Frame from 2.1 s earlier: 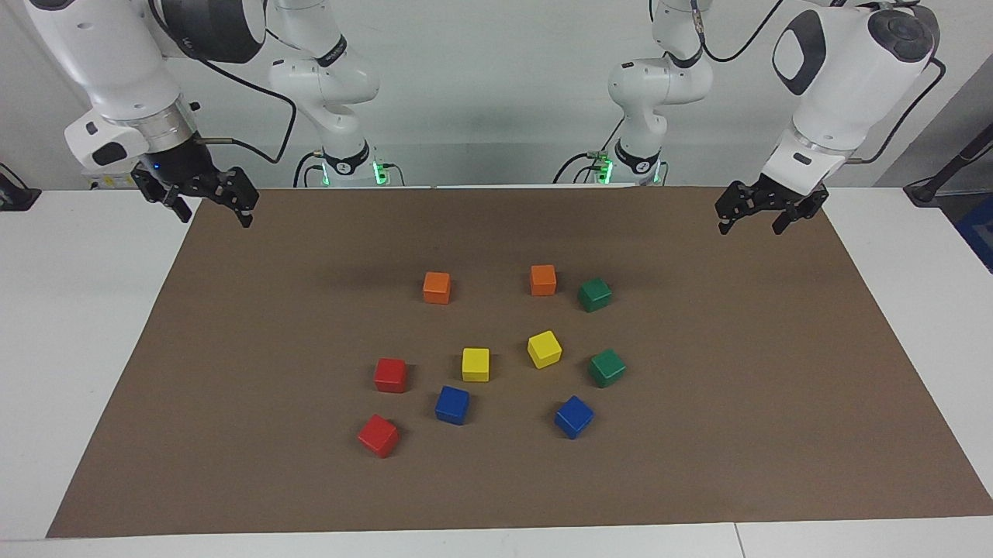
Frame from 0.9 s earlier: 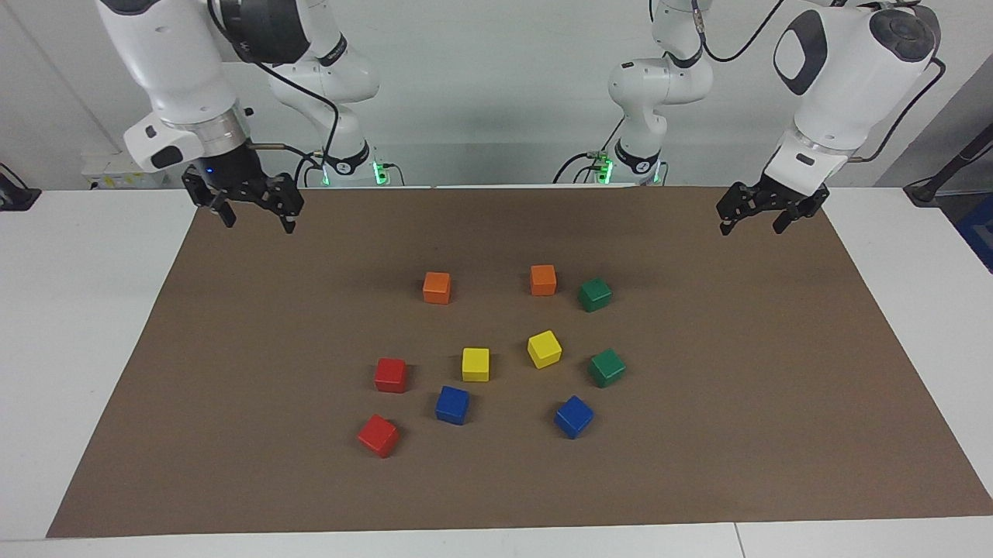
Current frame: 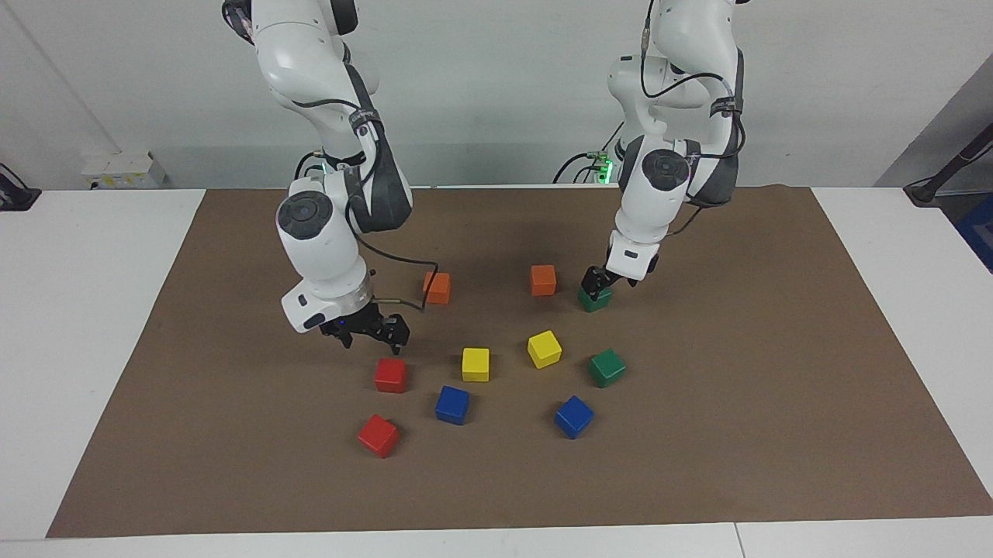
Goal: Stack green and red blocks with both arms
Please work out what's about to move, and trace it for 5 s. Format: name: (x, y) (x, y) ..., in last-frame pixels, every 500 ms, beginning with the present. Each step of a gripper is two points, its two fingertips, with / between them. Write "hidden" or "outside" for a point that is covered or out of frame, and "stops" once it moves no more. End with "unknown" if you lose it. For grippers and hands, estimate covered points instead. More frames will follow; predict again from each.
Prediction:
red block: (389, 375) (389, 375) (389, 375) (389, 375) (389, 375) (346, 362) (286, 350) (264, 356) (270, 369) stops
green block: (594, 295) (594, 295) (594, 295) (647, 301) (706, 312) (724, 323) stops
robot's left gripper: (596, 298)/(631, 284) (583, 305)/(614, 289) (581, 305)/(606, 295) (619, 305)/(641, 299) (712, 318)/(735, 317) (712, 332)/(735, 332) (708, 333)/(732, 332) (712, 333)/(753, 331) (665, 346)/(704, 333) (607, 378)/(638, 353) (600, 384)/(631, 361)
robot's right gripper: (350, 345)/(395, 351) (357, 363)/(401, 368) (360, 371)/(404, 376) (367, 376)/(407, 380) (378, 381)/(403, 383) (357, 374)/(383, 376) (254, 354)/(281, 355) (255, 368)/(281, 368) (256, 374)/(284, 375) (243, 363)/(290, 366) (295, 365)/(339, 381)

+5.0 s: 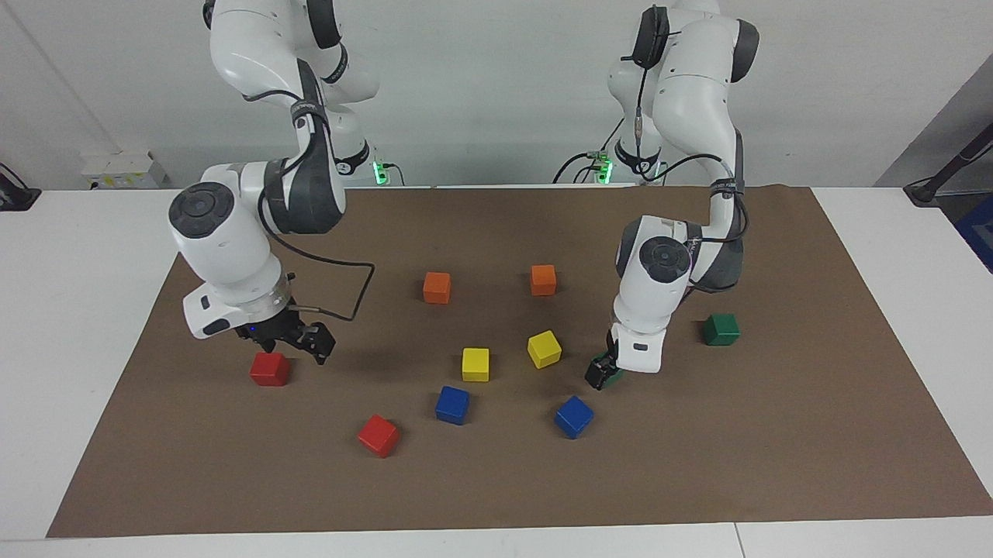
red block: (377, 436) (377, 436) (377, 436) (377, 436) (377, 436) (377, 436) (377, 436) (377, 436) (367, 423) (314, 390) (260, 363)
green block: (607, 367) (607, 367) (700, 326) (735, 312) (741, 312) (738, 316) stops
robot's left gripper: (601, 385)/(632, 362) (603, 376)/(622, 363) (682, 336)/(707, 328) (727, 312)/(751, 309) (727, 317)/(751, 316) (724, 322)/(749, 320) (724, 323)/(748, 322) (720, 324)/(750, 322) (717, 316)/(759, 314) (732, 244)/(777, 241) (736, 226)/(781, 223)
robot's right gripper: (291, 360)/(336, 376) (330, 406)/(373, 425) (339, 420)/(383, 438) (350, 429)/(393, 446) (350, 436)/(393, 453) (355, 438)/(397, 455) (360, 444)/(395, 458) (367, 448)/(391, 458) (355, 431)/(380, 440) (284, 385)/(315, 389) (248, 378)/(277, 379)

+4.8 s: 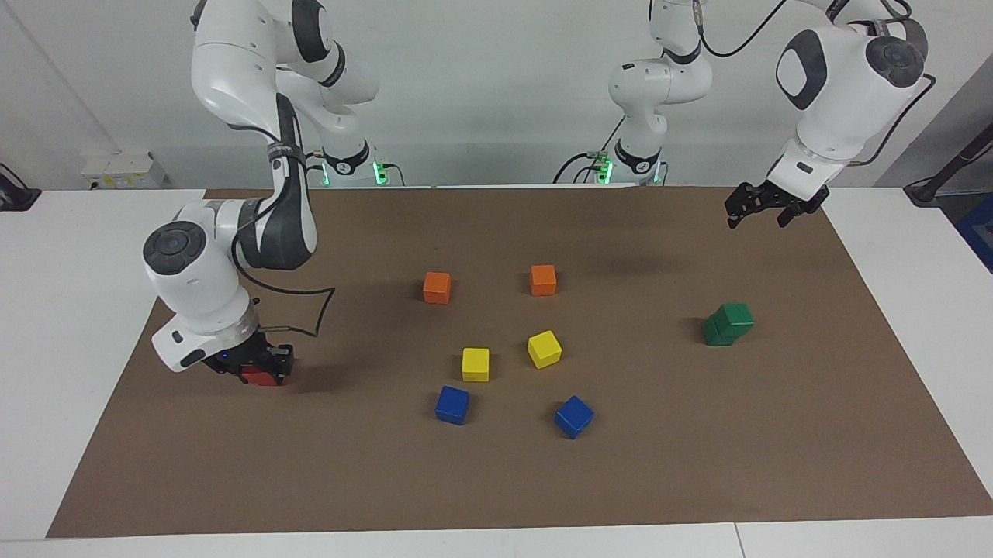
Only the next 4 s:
robot's right gripper: (249, 379)/(279, 380) (251, 376)/(279, 377) (247, 376)/(275, 377) (246, 375)/(274, 376) (244, 374)/(276, 376) (236, 371)/(283, 373) (204, 321)/(258, 324) (195, 240)/(251, 242) (196, 231)/(251, 233)

